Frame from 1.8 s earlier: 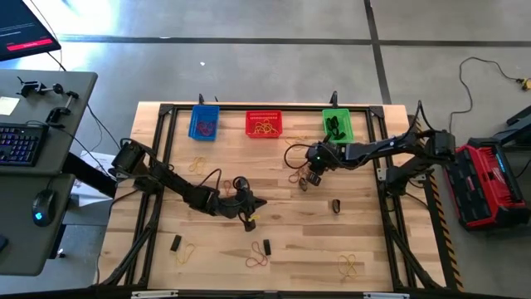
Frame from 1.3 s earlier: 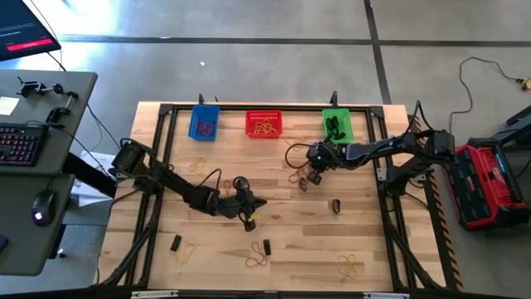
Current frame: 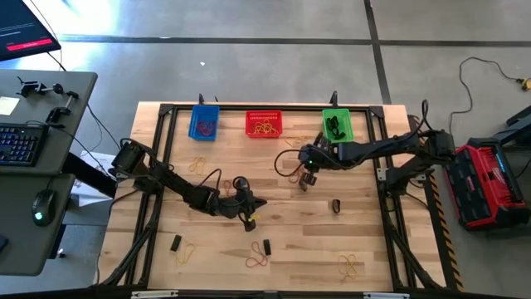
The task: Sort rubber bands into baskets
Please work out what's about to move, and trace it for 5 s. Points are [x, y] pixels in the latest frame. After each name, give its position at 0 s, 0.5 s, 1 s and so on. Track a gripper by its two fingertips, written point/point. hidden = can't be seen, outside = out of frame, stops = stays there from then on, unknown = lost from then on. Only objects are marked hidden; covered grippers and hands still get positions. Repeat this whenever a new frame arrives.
yellow rubber band: [302, 173] [302, 173] [302, 173] [302, 173] [302, 173] [302, 173] [302, 173] [302, 172] [303, 166] [300, 156] [295, 146]
robot's right gripper: [304, 161]/[305, 159] [305, 160]/[307, 157] [306, 166]/[308, 163] [307, 163]/[308, 160] [308, 161]/[309, 158] [308, 161]/[310, 159] [310, 161]/[310, 161] [309, 157]/[309, 157] [306, 157]/[306, 157] [298, 154]/[298, 154] [291, 138]/[291, 138]

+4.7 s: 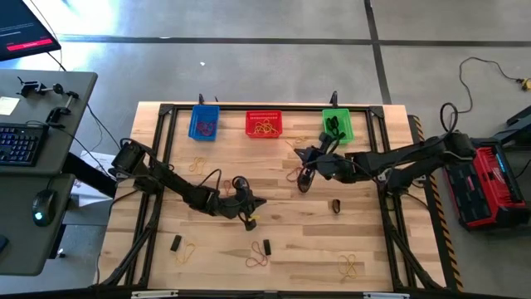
yellow rubber band: [297, 153] [294, 142] [270, 123] [265, 123] [264, 127] stops
robot's left gripper: [266, 201]/[266, 201] [260, 195]/[260, 195] [257, 194]/[257, 194] [255, 193]/[255, 193] [255, 193]/[255, 193] [255, 193]/[255, 193] [256, 195]/[256, 195] [256, 199]/[256, 199] [246, 199]/[246, 199] [236, 192]/[237, 195] [235, 187]/[237, 193]
robot's right gripper: [295, 150]/[295, 150] [291, 131]/[291, 131] [274, 110]/[274, 110] [269, 104]/[269, 104] [266, 113]/[267, 112] [273, 116]/[273, 116] [276, 126]/[276, 126] [295, 156]/[295, 156] [302, 173]/[302, 173] stops

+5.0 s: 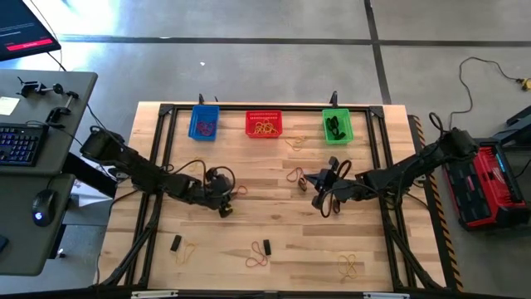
red rubber band: [235, 189] [235, 189] [236, 189] hidden hidden [226, 151] hidden hidden hidden hidden [204, 130]
robot's left gripper: [235, 188]/[237, 193] [236, 190]/[239, 195] [237, 193]/[238, 197] [239, 195]/[239, 195] [233, 172]/[233, 172] [222, 143]/[222, 143] [212, 122]/[212, 122] [206, 111]/[206, 111] [207, 119]/[207, 119] stops

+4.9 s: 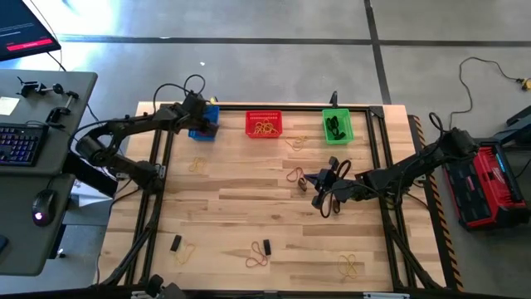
robot's left gripper: [205, 122]/[208, 124] [213, 119]/[215, 121] [227, 147]/[228, 149] [228, 174]/[228, 174] [204, 167]/[207, 170] [196, 163]/[201, 167] [196, 164]/[200, 167] [205, 172]/[205, 172] [229, 175]/[229, 175] [215, 165]/[218, 167] [199, 167]/[203, 171]
robot's right gripper: [304, 176]/[304, 176] [304, 176]/[304, 176] [304, 176]/[304, 176] [304, 176]/[304, 176] [304, 176]/[304, 176] [304, 176]/[304, 176] [304, 176]/[304, 176] [304, 176]/[304, 176] [304, 176]/[304, 176] [299, 181]/[299, 181] [295, 185]/[295, 185]

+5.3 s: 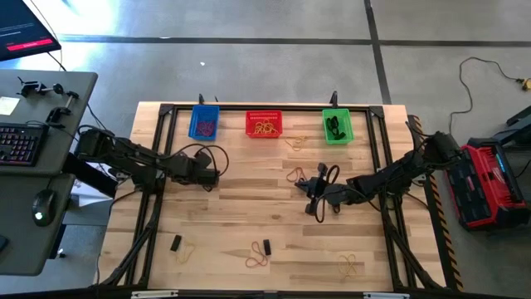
yellow rubber band: hidden hidden hidden hidden hidden [250, 125] [262, 115] [269, 115] [268, 118] [267, 122] [266, 126]
robot's left gripper: [197, 167]/[202, 171] [200, 168]/[201, 169] [211, 166]/[211, 166] [224, 158]/[224, 158] [240, 140]/[240, 140] [246, 118]/[246, 118] [258, 107]/[258, 107] [263, 109]/[263, 109] [262, 114]/[262, 115] [263, 121]/[264, 123] [270, 136]/[270, 136]

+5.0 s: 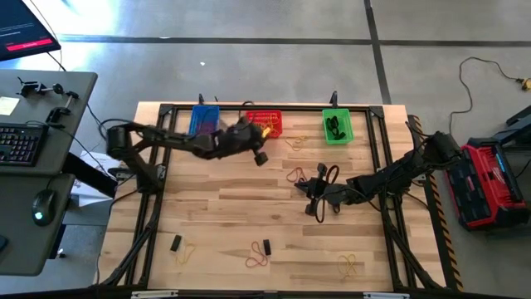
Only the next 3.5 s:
robot's left gripper: [270, 136]/[270, 136] [260, 169]/[260, 169] [259, 184]/[259, 184] stops
robot's right gripper: [294, 185]/[294, 185] [295, 188]/[295, 188] [309, 197]/[310, 195] [322, 200]/[327, 194] [335, 204]/[341, 198] [339, 202]/[339, 202] [337, 172]/[337, 172] [345, 136]/[345, 136]

